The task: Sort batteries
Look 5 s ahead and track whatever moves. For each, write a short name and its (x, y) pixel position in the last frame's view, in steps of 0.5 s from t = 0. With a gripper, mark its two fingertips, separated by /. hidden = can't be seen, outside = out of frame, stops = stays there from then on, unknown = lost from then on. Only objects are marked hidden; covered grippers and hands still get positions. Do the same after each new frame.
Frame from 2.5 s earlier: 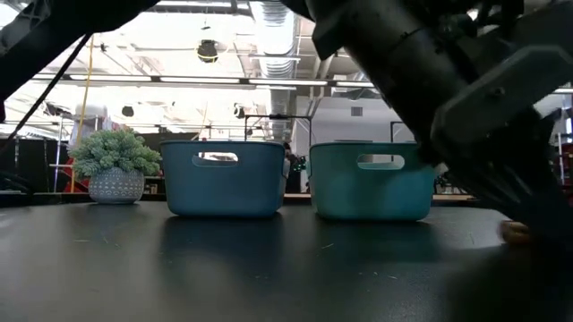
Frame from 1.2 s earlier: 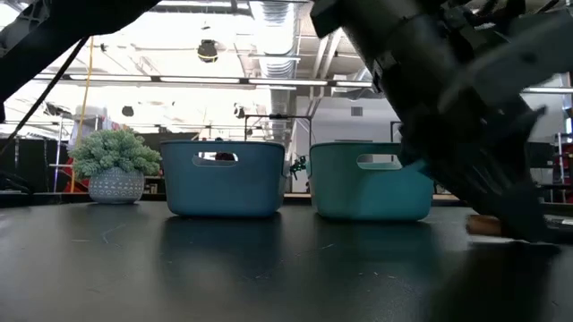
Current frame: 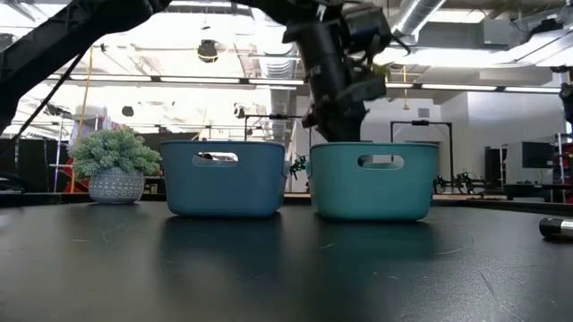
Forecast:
robot's left gripper: (351, 164)/(354, 163) (339, 201)/(341, 202) (338, 200)/(344, 202) (355, 165)/(363, 164) (393, 112)/(403, 105) (474, 36)/(488, 19) (538, 83)/(557, 80) (532, 145)/(544, 149) (496, 107)/(513, 100) (323, 41)/(337, 34) (208, 74)/(218, 56)

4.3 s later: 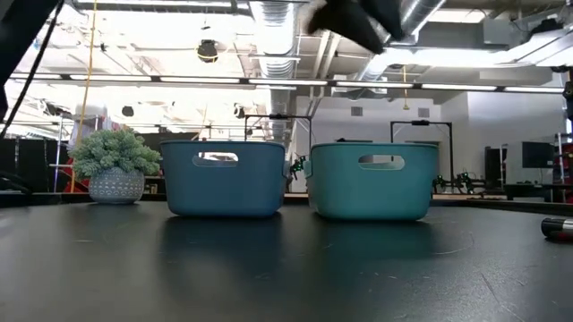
robot's left gripper: (389, 56)/(405, 44) (242, 72)/(256, 62) (172, 67)/(174, 49) (137, 43)/(132, 26) (133, 48)/(129, 32) (135, 67)/(135, 53) (136, 72)/(136, 57) stops
robot's right gripper: outside outside outside (540, 121)/(557, 127) outside outside outside outside outside outside outside

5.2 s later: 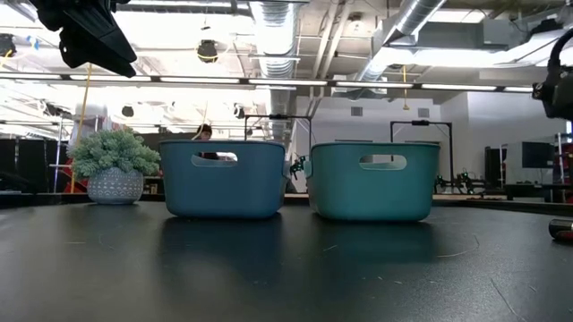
dark battery: hidden (528, 91) (386, 81) hidden hidden hidden hidden hidden hidden hidden hidden
robot's left gripper: (135, 72)/(135, 58) (137, 70)/(133, 59) (135, 69)/(131, 57) (142, 39)/(126, 24) (135, 40)/(117, 24) (134, 40)/(116, 25) (133, 40)/(116, 25) (136, 49)/(122, 32) (168, 42)/(155, 20) (196, 12)/outside (194, 12)/outside
robot's right gripper: outside (552, 117)/(561, 121) (355, 67)/(361, 72) (332, 166)/(338, 167) (331, 199)/(336, 199) (329, 199)/(341, 199) (339, 188)/(361, 186) (357, 75)/(375, 84) (500, 16)/(517, 33) outside outside

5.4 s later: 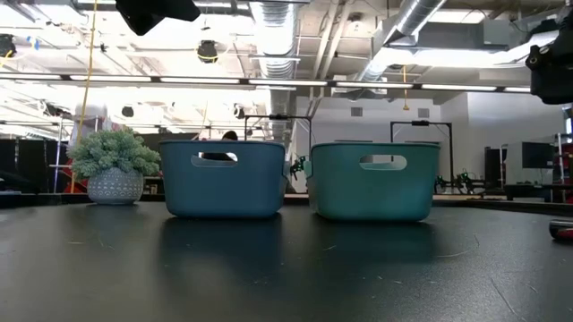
black and silver battery: (568, 231) (487, 156) (407, 81) (359, 36) hidden hidden hidden hidden hidden hidden hidden
robot's left gripper: (195, 12)/outside (197, 10)/outside (194, 25)/(181, 1) (164, 72)/(154, 63) (132, 65)/(121, 55) (130, 66)/(124, 59) (133, 67)/(129, 61) (134, 73)/(131, 66) (182, 68)/(180, 59) (235, 36)/(235, 24) (278, 24)/(282, 8)
robot's right gripper: outside outside (485, 92)/(489, 96) (291, 37)/(295, 40) (217, 137)/(221, 139) (220, 194)/(227, 197) (213, 181)/(237, 189) (243, 91)/(261, 100) outside outside outside

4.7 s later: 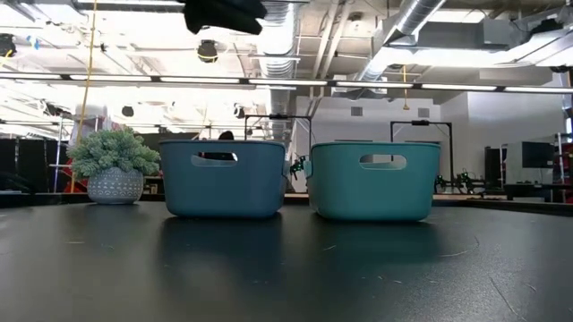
robot's left gripper: (260, 28)/(262, 14) (275, 22)/(278, 5) (273, 21)/(277, 2) (265, 33)/(267, 18) (264, 34)/(267, 18) (264, 33)/(266, 17) (264, 33)/(266, 16) (264, 33)/(266, 16) (262, 36)/(262, 22) (261, 35)/(259, 23) (211, 77)/(201, 70)

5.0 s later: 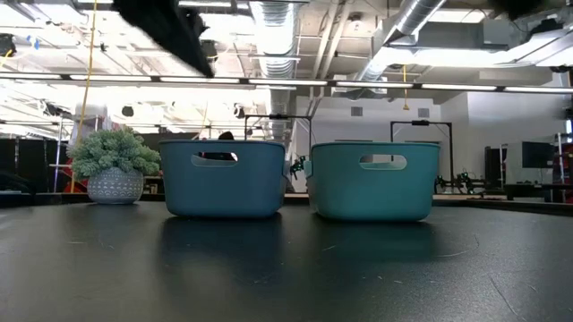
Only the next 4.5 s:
small gray battery: hidden (299, 76) (225, 127) hidden hidden hidden hidden hidden hidden hidden
robot's left gripper: (216, 70)/(206, 62) (165, 100)/(154, 96) (144, 81)/(136, 73) (145, 81)/(138, 76) (149, 81)/(144, 75) (159, 97)/(150, 89) (148, 82)/(140, 71) (146, 92)/(137, 77) stops
robot's right gripper: outside (307, 80)/(313, 85) (217, 124)/(222, 127) (227, 151)/(242, 158) (247, 133)/(270, 143) (294, 55)/(314, 66) (377, 28)/(402, 38) outside/(543, 7) outside outside

